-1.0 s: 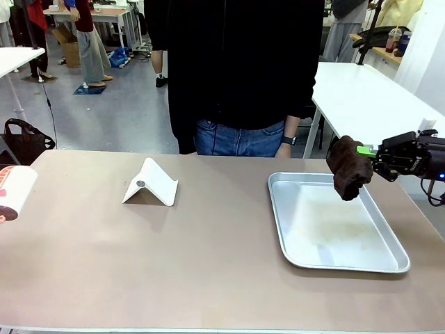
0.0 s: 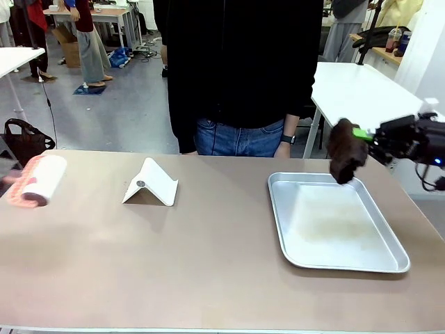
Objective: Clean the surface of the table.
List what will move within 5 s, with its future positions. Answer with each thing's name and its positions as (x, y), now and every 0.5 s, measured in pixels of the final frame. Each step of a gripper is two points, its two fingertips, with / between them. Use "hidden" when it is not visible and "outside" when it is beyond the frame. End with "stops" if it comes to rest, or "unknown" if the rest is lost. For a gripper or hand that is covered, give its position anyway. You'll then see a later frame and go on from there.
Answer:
pink lint roller with black handle: (24, 178) (99, 160) (150, 158) (159, 166) (158, 168) (156, 167) (157, 171) (157, 175) stops
dark brown cloth: (346, 150) (286, 156) (247, 185) (243, 211) (244, 211) (242, 213) (242, 212) (241, 212) (241, 213) (241, 215) (245, 218)
robot's left gripper: outside (76, 132)/(75, 140) (139, 148)/(134, 154) (147, 152)/(141, 156) (146, 153)/(140, 157) (144, 153)/(138, 157) (146, 155)/(140, 159) (147, 162)/(141, 165) (147, 163)/(140, 166) (150, 162)/(135, 169) (151, 154)/(126, 168)
robot's right gripper: (351, 139)/(353, 135) (278, 132)/(279, 129) (240, 180)/(238, 178) (245, 198)/(242, 196) (241, 201)/(239, 200) (241, 204)/(239, 203) (237, 202)/(234, 201) (238, 202)/(235, 200) (237, 204)/(235, 202) (240, 207)/(232, 201) (248, 209)/(230, 197)

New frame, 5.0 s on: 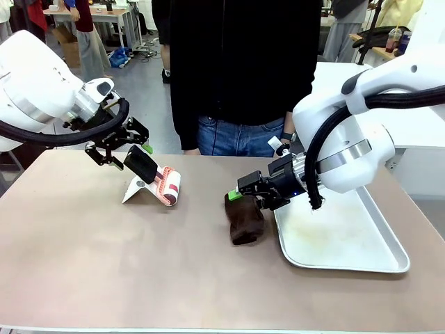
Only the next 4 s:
robot's left gripper: (151, 154)/(126, 168) (136, 145)/(110, 162) (85, 129)/(64, 156) (15, 121)/(11, 157) outside outside stops
robot's right gripper: (248, 209)/(230, 197) (251, 209)/(228, 201) (273, 189)/(244, 187) (301, 185)/(280, 166) (356, 168)/(359, 135) (403, 189)/(419, 156) (399, 187)/(414, 154) stops

